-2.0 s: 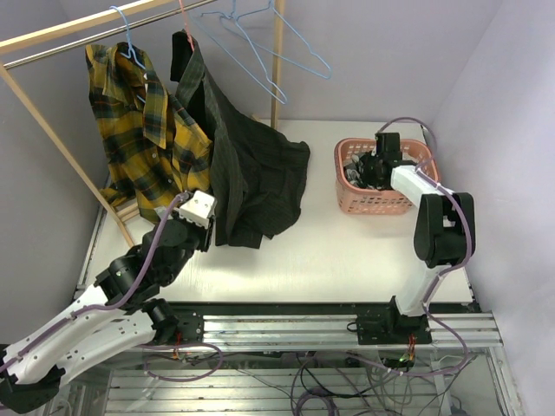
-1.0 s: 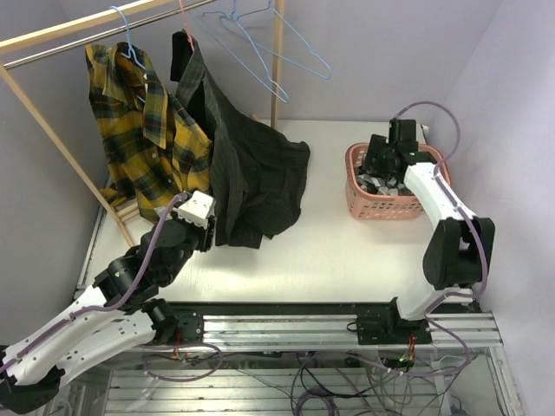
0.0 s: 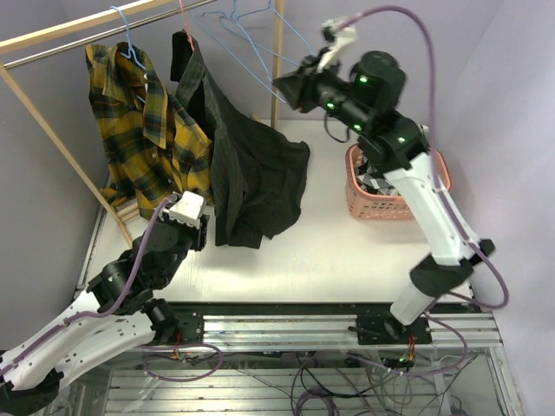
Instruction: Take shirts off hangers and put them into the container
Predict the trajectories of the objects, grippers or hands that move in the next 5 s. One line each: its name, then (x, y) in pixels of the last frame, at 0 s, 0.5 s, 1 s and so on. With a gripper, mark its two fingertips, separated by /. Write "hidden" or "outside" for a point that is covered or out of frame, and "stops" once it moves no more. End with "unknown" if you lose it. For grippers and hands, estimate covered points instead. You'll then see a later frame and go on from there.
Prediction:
dark pinstriped shirt: (241, 156) (241, 156) (241, 156) (242, 154) (243, 151) (245, 148) (245, 143) (274, 145) (315, 152) (325, 218) (328, 222)
pink wire hanger: (196, 69) (196, 69) (197, 69) (201, 67) (206, 63) (212, 60) (220, 55) (265, 64) (324, 81) (289, 157) (293, 166)
yellow plaid shirt: (147, 139) (147, 139) (147, 139) (148, 139) (149, 139) (150, 140) (152, 140) (155, 142) (158, 143) (156, 143) (153, 143)
robot's left gripper: (194, 210)/(208, 216) (190, 210)/(204, 215) (190, 210)/(203, 214) (190, 210)/(203, 214) (189, 210)/(204, 215) (184, 207)/(215, 219) (187, 208)/(209, 216) (194, 208)/(216, 217) (194, 172)/(222, 188) (193, 139)/(226, 165) (208, 144)/(239, 174)
robot's right gripper: (275, 80)/(281, 77) (216, 109)/(231, 98) (208, 118)/(223, 108) (232, 110)/(235, 108) (236, 101)/(236, 100) (237, 85)/(238, 84) (242, 85)/(243, 84) (274, 73)/(275, 73) (370, 127)/(371, 126) (348, 190)/(349, 190) (359, 199)/(359, 199)

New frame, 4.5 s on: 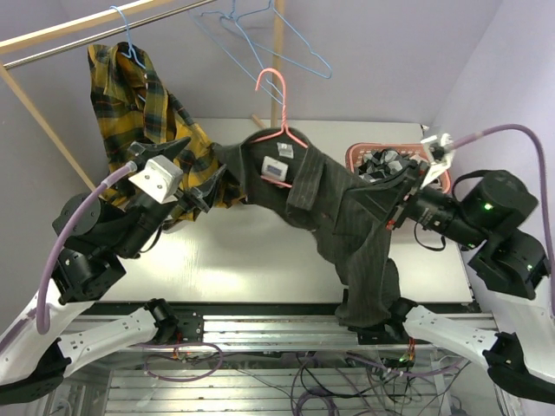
dark pinstriped shirt: (325, 219) (328, 222) (330, 222) (323, 205) (315, 190) (305, 183) (294, 177) (292, 177) (288, 182) (285, 193) (290, 195)
pink wire hanger: (288, 159) (293, 166) (298, 170) (291, 150) (284, 130) (274, 117) (265, 104) (261, 104) (255, 113) (253, 146) (257, 169)
robot's left gripper: (193, 139)/(226, 165) (208, 144)/(238, 174) (228, 142)/(254, 170) (256, 155)/(256, 155) (222, 132)/(222, 132) (211, 120)/(211, 120) (212, 127)/(212, 127) (213, 129)/(213, 129) (209, 142)/(209, 142) (195, 178)/(195, 178) (199, 191)/(199, 191)
robot's right gripper: (349, 190)/(350, 189) (359, 199)/(359, 198) (365, 213)/(365, 212) (366, 208)/(366, 207) (382, 152)/(402, 146) (332, 160)/(347, 152) (300, 157)/(313, 147) (277, 152)/(289, 143) (296, 136)/(297, 136) (368, 121)/(369, 121) (389, 115)/(390, 115)

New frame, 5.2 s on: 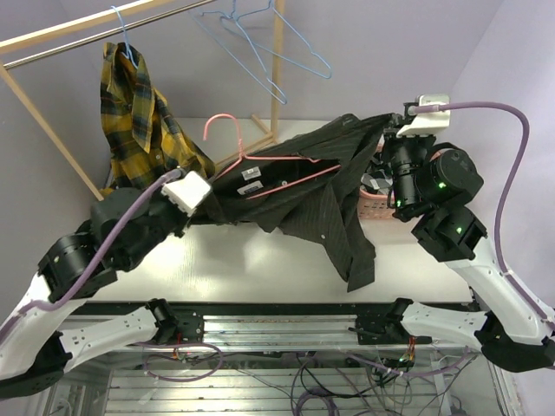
dark pinstriped shirt: (293, 192) (268, 215) (260, 227) (271, 236) (273, 217) (274, 217) (274, 216) (278, 214) (280, 214) (270, 223) (259, 232)
pink wire hanger: (257, 172) (226, 170) (225, 173) (259, 184) (248, 161) (249, 159) (250, 158) (247, 166) (240, 186) (238, 195) (236, 202)
robot's left gripper: (194, 193)/(194, 193) (162, 206)/(162, 206) (178, 210)/(178, 210) (208, 215)/(208, 215) (202, 198)/(202, 198) (204, 197)/(204, 197) (206, 196)/(206, 196) (199, 201)/(199, 201) (193, 229)/(193, 229) (183, 245)/(183, 245) (181, 238)/(181, 238)
robot's right gripper: (399, 112)/(400, 112) (441, 111)/(442, 111) (374, 131)/(375, 131) (338, 177)/(345, 169) (302, 204)/(316, 193) (290, 193)/(302, 182) (274, 191)/(285, 183) (305, 165)/(306, 165) (352, 140)/(353, 140) (323, 135)/(324, 135) (314, 156)/(315, 156)

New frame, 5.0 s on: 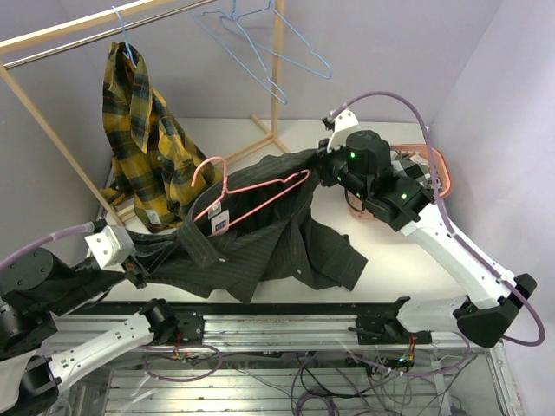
dark pinstriped shirt: (258, 234) (267, 246) (268, 254) (264, 258) (260, 262) (258, 265) (258, 264) (261, 256) (264, 248) (266, 252) (267, 257)
pink wire hanger: (236, 201) (284, 200) (303, 203) (301, 208) (300, 212) (298, 218) (300, 215) (308, 196) (316, 177) (322, 180) (325, 181)
robot's left gripper: (182, 237)/(182, 237) (224, 219)/(224, 219) (249, 215)/(249, 215) (242, 219)/(242, 219) (228, 231)/(228, 231) (231, 238)/(231, 238) (235, 227)/(235, 227) (264, 189)/(269, 195) (198, 169)/(230, 190) (162, 181)/(189, 191) (185, 185)/(194, 189)
robot's right gripper: (314, 160)/(314, 160) (327, 192)/(341, 179) (344, 219)/(354, 203) (349, 222)/(358, 205) (355, 224)/(363, 205) (343, 227)/(350, 206) (336, 217)/(337, 216) (354, 202)/(355, 201) (356, 194)/(357, 193) (357, 189)/(358, 188) (353, 203)/(354, 202)

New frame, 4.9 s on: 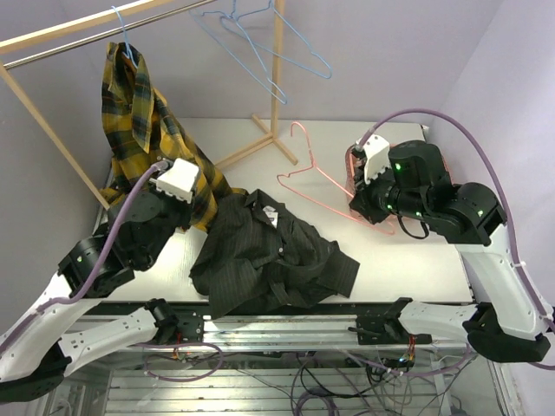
pink wire hanger: (327, 185) (319, 167) (271, 95) (241, 64) (231, 39) (207, 56) stops
robot's left gripper: (185, 185)/(194, 189) (166, 195)/(175, 198) (160, 207)/(168, 209) (165, 208)/(174, 210) (152, 210)/(162, 212) (153, 210)/(162, 212) (158, 209)/(168, 212) (182, 205)/(182, 205) (212, 231)/(212, 231) (228, 254)/(228, 254) (243, 255)/(243, 255)
robot's right gripper: (351, 204)/(352, 203) (345, 189)/(346, 188) (299, 123)/(300, 122) (261, 89)/(262, 88) (253, 67)/(254, 66) (229, 84)/(229, 83) (241, 115)/(265, 100) (285, 213)/(306, 203) (279, 242)/(300, 241) (247, 252)/(268, 247) (240, 246)/(262, 243)

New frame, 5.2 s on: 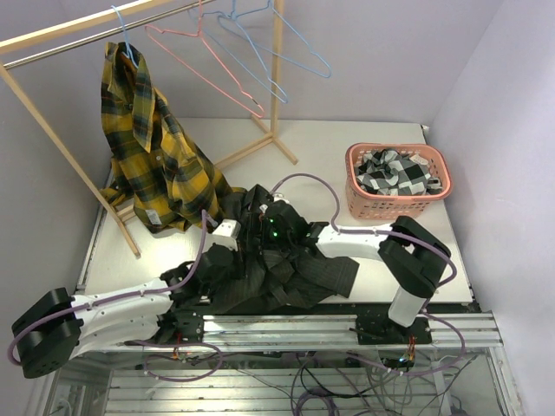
dark pinstriped shirt: (275, 257) (282, 257) (320, 222) (343, 179) (362, 145) (381, 124) (383, 150) (355, 222) (334, 267) stops
yellow plaid shirt: (158, 151) (160, 151) (167, 146) (170, 143) (172, 144) stops
robot's left gripper: (251, 257)/(251, 257) (253, 258)/(253, 258) (236, 216)/(236, 216) (197, 204)/(197, 204) (169, 209)/(169, 209) (163, 212)/(163, 212) (171, 212)/(171, 212) stops
robot's right gripper: (238, 244)/(262, 244) (261, 246)/(261, 246) (328, 190)/(329, 191) (357, 151)/(357, 152) (420, 64)/(421, 65) (400, 68)/(401, 68) (422, 75)/(423, 76) (355, 198)/(356, 198) (341, 206)/(368, 209) (405, 174)/(428, 189) (400, 172)/(421, 187)

